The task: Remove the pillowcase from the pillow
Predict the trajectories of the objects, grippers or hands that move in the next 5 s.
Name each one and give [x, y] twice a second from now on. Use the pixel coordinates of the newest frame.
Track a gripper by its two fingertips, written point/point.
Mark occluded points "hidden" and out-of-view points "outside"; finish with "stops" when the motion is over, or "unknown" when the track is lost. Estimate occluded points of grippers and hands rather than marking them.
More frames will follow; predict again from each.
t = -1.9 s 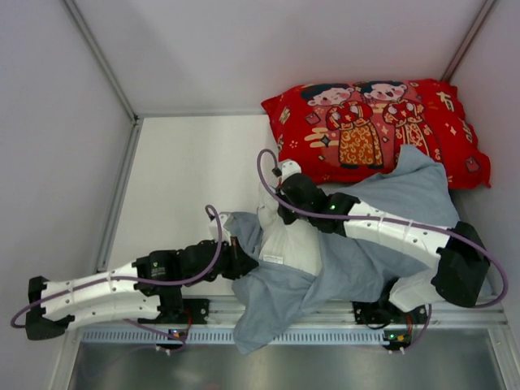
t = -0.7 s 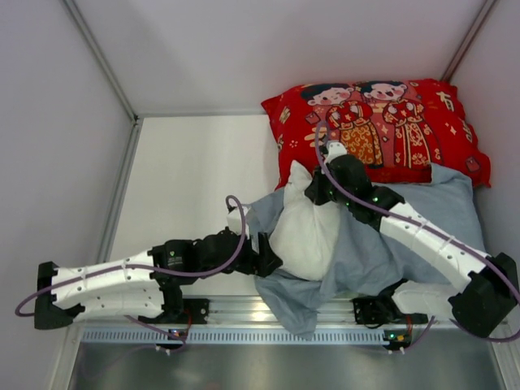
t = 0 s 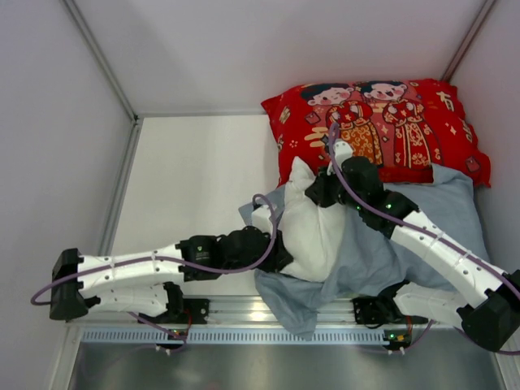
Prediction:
white pillow: [364, 227] [346, 221] [317, 215] [285, 215] [221, 213] [218, 214] [216, 210] [192, 198] [212, 216] stops
blue-grey pillowcase: [376, 241] [367, 240] [349, 238] [324, 238] [280, 245] [275, 245] [270, 241] [249, 220] [261, 231] stops
robot's left gripper: [284, 255]/[291, 257] [260, 219]/[260, 219] [243, 215]/[244, 215] [216, 217]/[217, 217] [135, 223]/[135, 223] [146, 212]/[146, 212] [144, 215]/[145, 214] [140, 217]/[140, 216] [148, 220]/[148, 220] stops
robot's right gripper: [305, 192]/[307, 191] [300, 217]/[318, 205] [301, 228]/[316, 218] [281, 228]/[282, 228] [276, 228]/[277, 228] [292, 229]/[310, 220] [289, 260]/[304, 253] [259, 217]/[277, 209] [312, 230]/[338, 225] [334, 227]/[362, 230] [336, 245]/[340, 245]

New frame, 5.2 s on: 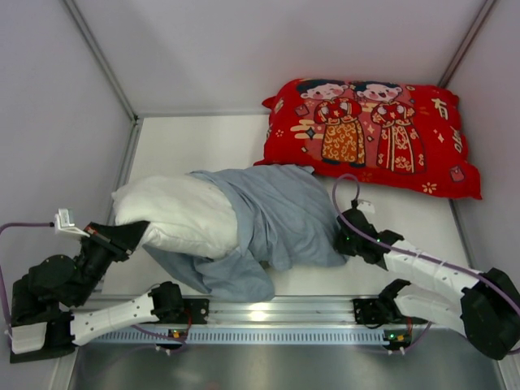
white pillow: [211, 215] [211, 215] [211, 215] [212, 215] [218, 214] [218, 217] [201, 222] [206, 223] [230, 220] [219, 219] [203, 222]
blue-grey pillowcase: [260, 232] [262, 232] [262, 232] [260, 231] [263, 230] [272, 227] [266, 235] [266, 243] [277, 244] [280, 242] [291, 240]
robot's left gripper: [145, 221]/[145, 220] [147, 221]/[147, 221] [147, 221]/[147, 221] [147, 222]/[147, 222] [151, 225]/[151, 225] [140, 231]/[140, 231] [105, 227]/[105, 226] [128, 225]/[129, 225] [165, 221]/[165, 221] [147, 226]/[147, 226] [107, 248]/[107, 248]
robot's right gripper: [337, 244]/[337, 244] [338, 187]/[339, 187] [314, 231]/[339, 232] [317, 252]/[341, 256] [327, 240]/[328, 240] [347, 190]/[348, 191] [427, 176]/[428, 176] [274, 220]/[291, 215] [241, 232]/[263, 218] [282, 217]/[283, 217] [322, 208]/[322, 208]

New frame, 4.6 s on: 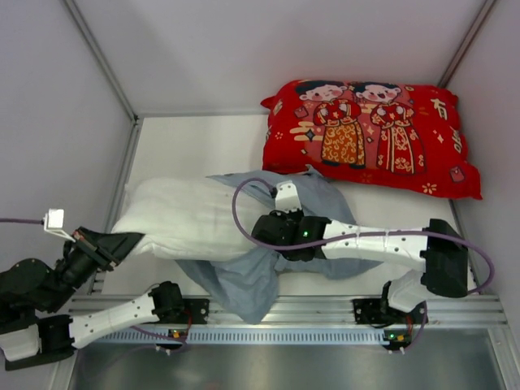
white pillow: [215, 219] [199, 223] [219, 226] [255, 232] [247, 236] [244, 238] [239, 245] [234, 252] [229, 257] [226, 260] [220, 261]
blue-grey pillowcase: [280, 242] [295, 240] [301, 239] [309, 241] [318, 240] [322, 240] [325, 243] [329, 246] [332, 250] [333, 254] [334, 262]
robot's left gripper: [139, 231]/[139, 231] [102, 251]/[102, 251] [111, 247]/[111, 246] [225, 269]/[229, 270] [181, 242]/[195, 246] [148, 231]/[160, 221] [166, 201]/[192, 191] [218, 214]/[251, 217] [237, 239]/[238, 239] [236, 240]/[237, 240] [234, 242]/[234, 242]
robot's right gripper: [294, 218]/[294, 218] [322, 206]/[322, 206] [311, 207]/[325, 206] [289, 191]/[311, 184] [274, 209]/[294, 199] [278, 239]/[295, 235] [273, 247]/[291, 242] [305, 204]/[328, 199] [299, 213]/[319, 205] [257, 189]/[276, 177] [251, 206]/[265, 195]

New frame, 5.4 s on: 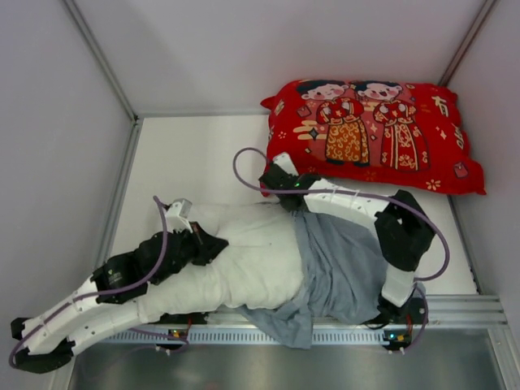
white pillow: [213, 261] [195, 242] [160, 248] [149, 258] [151, 254] [144, 253] [186, 219] [200, 210] [201, 209] [178, 199] [161, 197]
blue-grey pillowcase: [335, 271] [315, 245] [315, 235] [333, 248] [338, 247] [329, 243] [313, 238] stops
robot's left gripper: [224, 241]/[225, 241] [153, 231]/[153, 231] [122, 238]/[122, 238] [147, 230]/[147, 229] [159, 225]/[159, 225] [158, 222]/[159, 222] [211, 209]/[211, 209] [222, 206]/[237, 200] [211, 189]/[238, 182] [198, 203]/[219, 197] [207, 210]/[231, 204]
robot's right gripper: [299, 198]/[300, 198] [368, 165]/[368, 165] [381, 170]/[381, 170] [298, 199]/[324, 191] [268, 262]/[279, 252] [199, 237]/[213, 227] [230, 185]/[245, 181] [261, 222]/[278, 220] [243, 192]/[259, 189] [196, 182]/[209, 178] [202, 185]/[218, 179]

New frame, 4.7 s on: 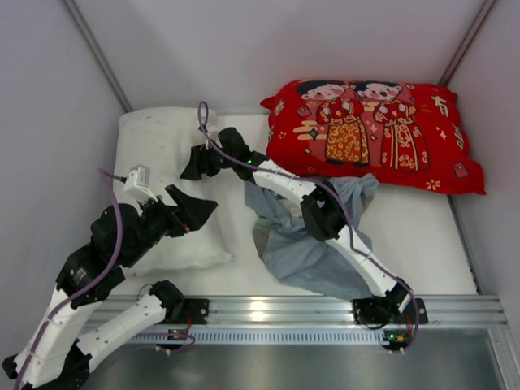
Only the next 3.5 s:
blue-grey pillowcase: [313, 236] [314, 235] [315, 233] [297, 221] [249, 183] [224, 163] [234, 174] [234, 174]
robot's left gripper: [193, 208]/[215, 202] [234, 221]/[260, 216] [293, 240]/[320, 249] [290, 223]/[290, 223] [211, 140]/[211, 140] [221, 115]/[221, 115] [227, 166]/[230, 165] [209, 157]/[236, 148]
robot's right gripper: [180, 180]/[192, 175] [266, 148]/[285, 148] [362, 159]/[382, 162] [343, 182]/[361, 183] [340, 187]/[357, 188] [336, 184]/[353, 186] [333, 185]/[351, 188] [318, 204]/[338, 207]

